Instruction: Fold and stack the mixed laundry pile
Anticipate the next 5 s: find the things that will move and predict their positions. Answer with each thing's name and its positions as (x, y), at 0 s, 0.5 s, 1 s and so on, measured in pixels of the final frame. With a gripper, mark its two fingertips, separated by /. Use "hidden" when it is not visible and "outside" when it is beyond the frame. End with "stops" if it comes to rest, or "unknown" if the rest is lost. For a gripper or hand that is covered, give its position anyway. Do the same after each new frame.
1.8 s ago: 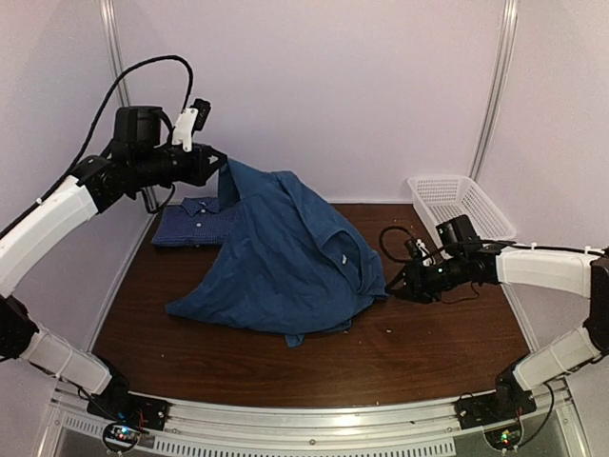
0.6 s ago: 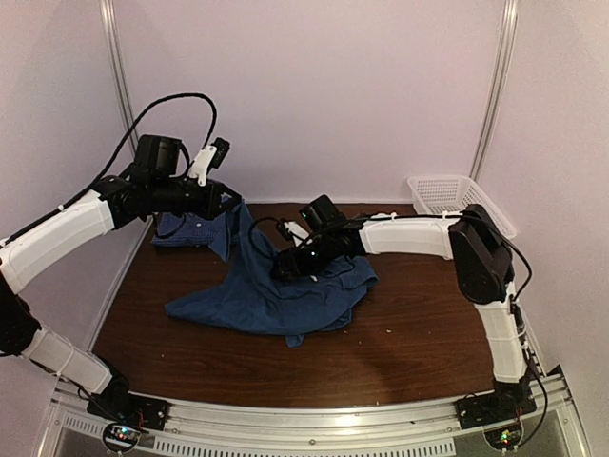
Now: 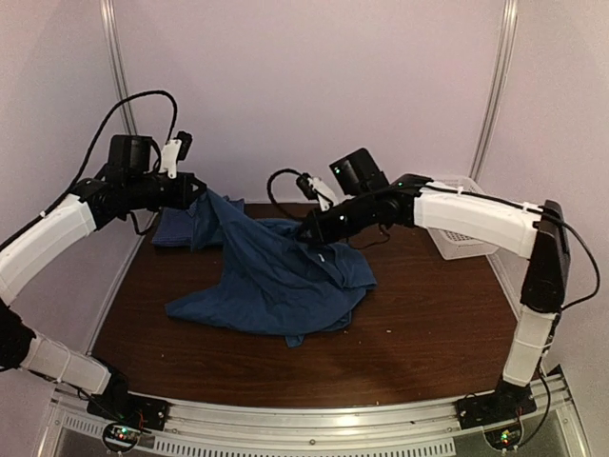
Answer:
blue t-shirt: (273, 278) (263, 237) (312, 258) (319, 279) (321, 279) (322, 280) (310, 282) (298, 285) stops
robot's left gripper: (205, 188)/(206, 188) (217, 130)/(217, 130) (241, 191)/(263, 194) (240, 306)/(258, 321) (264, 340)/(278, 355) (225, 269)/(225, 270) (216, 260)/(217, 260) (217, 269)/(218, 269) (218, 268)/(218, 268) (213, 265)/(214, 265) (198, 256)/(199, 256)
robot's right gripper: (296, 239)/(297, 239) (338, 156)/(338, 156) (399, 235)/(400, 235) (406, 237)/(407, 237) (407, 238)/(407, 238) (407, 244)/(409, 244) (379, 240)/(400, 240) (341, 310)/(355, 302) (331, 332)/(350, 322) (344, 324)/(344, 324) (371, 268)/(371, 268)

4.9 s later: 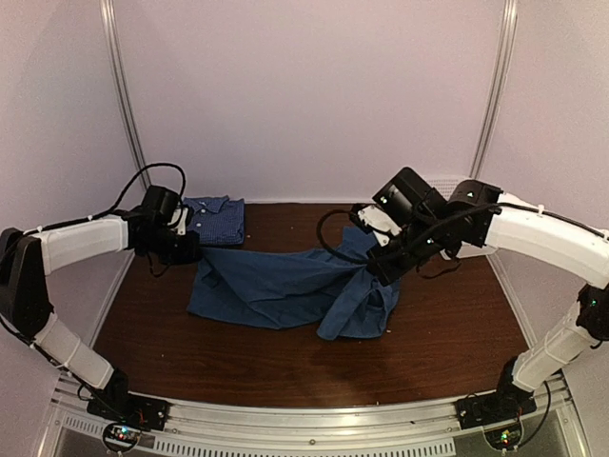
blue t-shirt: (298, 288) (303, 282) (303, 283) (302, 282) (301, 274) (302, 229) (297, 203) (295, 200) (311, 173) (309, 147) (305, 220)
robot's left gripper: (199, 257)/(200, 257) (192, 262)/(193, 262) (193, 265)/(194, 264) (194, 265)/(195, 265) (194, 265)/(194, 265) (165, 201)/(166, 201) (102, 134)/(103, 134) (163, 138)/(163, 138) (179, 65)/(180, 65) (185, 210)/(186, 210) (181, 208)/(182, 208)
robot's right gripper: (370, 271)/(370, 271) (300, 260)/(311, 253) (319, 307)/(331, 294) (328, 341)/(339, 319) (343, 327)/(343, 326) (408, 149)/(408, 149) (465, 88)/(465, 88) (451, 99)/(451, 99) (451, 50)/(452, 50) (397, 177)/(397, 177) (402, 194)/(402, 194)

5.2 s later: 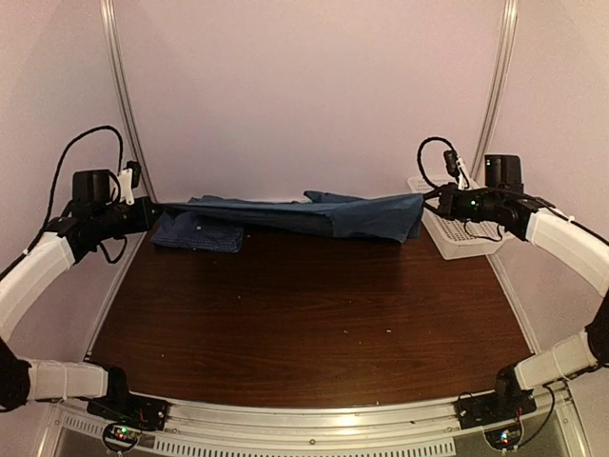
blue t-shirt: (309, 215) (306, 270) (306, 272) (306, 273) (305, 274) (305, 274) (304, 274) (304, 274) (304, 276) (301, 277) (300, 269)
robot's left gripper: (161, 211)/(162, 211) (178, 302)/(178, 302) (179, 322)/(180, 322) (183, 309)/(196, 307) (172, 310)/(190, 303) (168, 337)/(185, 326) (161, 353)/(173, 342) (163, 346)/(171, 338) (164, 339)/(167, 337) (156, 321)/(157, 321) (150, 305)/(150, 304)
robot's right gripper: (418, 201)/(418, 201) (426, 304)/(426, 305) (428, 318)/(428, 318) (411, 295)/(426, 302) (416, 314)/(435, 323) (413, 340)/(423, 344) (418, 330)/(418, 330) (421, 325)/(421, 326) (422, 323)/(422, 323) (427, 303)/(427, 303) (431, 289)/(431, 289)

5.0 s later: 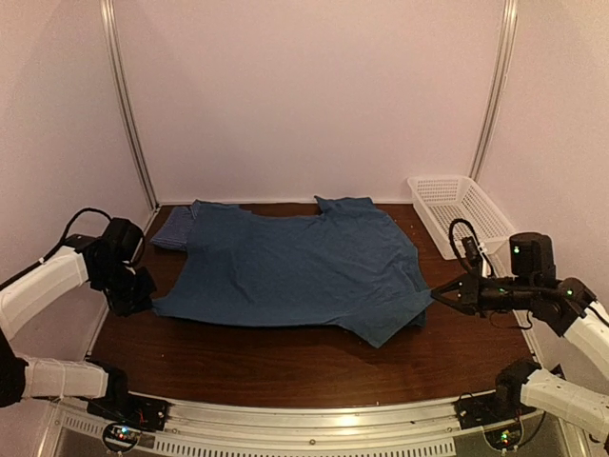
robot's left gripper: (150, 306)/(150, 306) (156, 326)/(157, 326) (171, 289)/(172, 288) (173, 281)/(174, 281) (169, 282)/(170, 282) (168, 283)/(168, 282) (169, 280)/(170, 279) (170, 283)/(171, 283) (157, 279)/(171, 270) (152, 307)/(171, 294) (161, 309)/(174, 299)
robot's right gripper: (431, 295)/(431, 295) (427, 312)/(427, 312) (414, 247)/(414, 247) (399, 239)/(399, 239) (391, 229)/(391, 229) (392, 235)/(392, 235) (400, 234)/(401, 234) (404, 228)/(404, 228) (399, 223)/(411, 231) (419, 281)/(431, 288) (415, 305)/(422, 308)

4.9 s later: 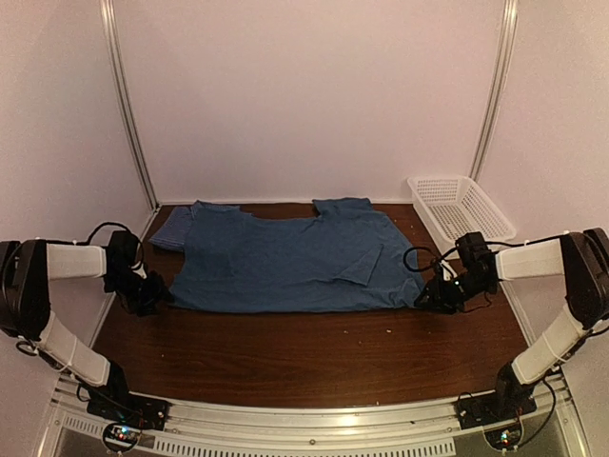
blue t-shirt: (298, 260) (298, 260) (296, 245) (300, 195) (308, 183) (309, 200) (309, 235) (309, 281) (309, 294) stops
robot's left gripper: (159, 311)/(174, 300) (170, 306)/(171, 305) (170, 264)/(170, 264) (165, 168)/(166, 168) (160, 128)/(160, 128) (165, 158)/(165, 158) (159, 212)/(160, 212) (165, 323)/(166, 323) (159, 342)/(160, 341) (143, 312)/(157, 299) (185, 322)/(197, 315)
robot's right gripper: (415, 304)/(424, 308) (420, 306)/(420, 306) (420, 254)/(420, 254) (428, 158)/(429, 158) (441, 113)/(441, 113) (440, 140)/(441, 140) (450, 189)/(450, 190) (448, 314)/(448, 314) (450, 335)/(450, 336) (450, 309)/(463, 321) (421, 325)/(431, 330)

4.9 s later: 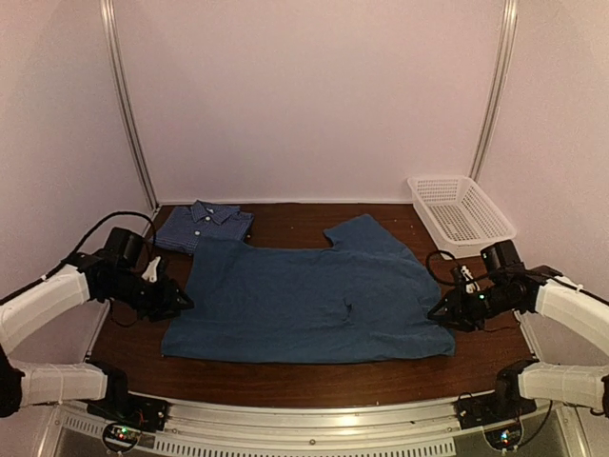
robot's left gripper: (180, 312)/(193, 305) (184, 345)/(195, 339) (181, 230)/(202, 223) (178, 208)/(197, 202) (183, 207)/(202, 202) (182, 211)/(201, 208) (188, 214)/(200, 215) (196, 235)/(207, 236) (200, 238)/(209, 238) (206, 237)/(206, 237) (198, 227)/(198, 227)
robot's right gripper: (428, 316)/(438, 323) (427, 347)/(438, 352) (404, 242)/(418, 248) (384, 214)/(396, 215) (391, 239)/(402, 238) (394, 239)/(394, 239) (392, 230)/(392, 230) (394, 225)/(394, 225) (394, 226)/(395, 226) (396, 225)/(396, 225) (403, 217)/(404, 217)

